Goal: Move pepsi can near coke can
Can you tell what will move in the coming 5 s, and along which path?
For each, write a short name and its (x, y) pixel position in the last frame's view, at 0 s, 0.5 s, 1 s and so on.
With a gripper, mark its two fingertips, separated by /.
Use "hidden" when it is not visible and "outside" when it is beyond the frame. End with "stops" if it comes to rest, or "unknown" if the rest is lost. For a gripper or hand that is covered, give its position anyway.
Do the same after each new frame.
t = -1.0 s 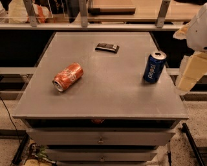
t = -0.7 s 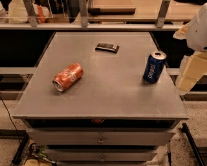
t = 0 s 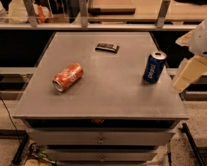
blue Pepsi can: (155, 67) (155, 67) (155, 67) (155, 67) (155, 67) (155, 67) (155, 67) (154, 67) (154, 67) (155, 61) (158, 52)
robot gripper: (172, 90)/(177, 42) (171, 90)/(180, 48) (169, 90)/(182, 52) (169, 90)/(182, 54) (165, 88)/(178, 53) (159, 86)/(170, 53) (153, 83)/(163, 52) (148, 78)/(157, 54) (146, 73)/(153, 57) (147, 66)/(155, 51) (149, 58)/(157, 41)

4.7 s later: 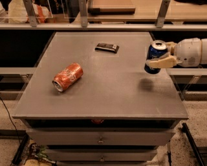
blue Pepsi can: (156, 57) (159, 49) (150, 52) (134, 59) (116, 66) (105, 67) (97, 67) (94, 68) (92, 69) (90, 71) (89, 72)
robot gripper: (147, 63)/(155, 47) (150, 56)/(158, 38) (142, 59)/(149, 40) (127, 66)/(134, 48) (110, 74)/(115, 54) (98, 75)/(104, 56) (90, 75)/(96, 56) (86, 75)/(93, 57) (84, 76)/(91, 58) (82, 77)/(89, 59) (81, 80)/(87, 60)

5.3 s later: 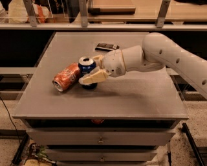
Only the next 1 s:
robot gripper: (80, 81)/(87, 60) (86, 85)/(89, 56) (92, 88)/(91, 52)

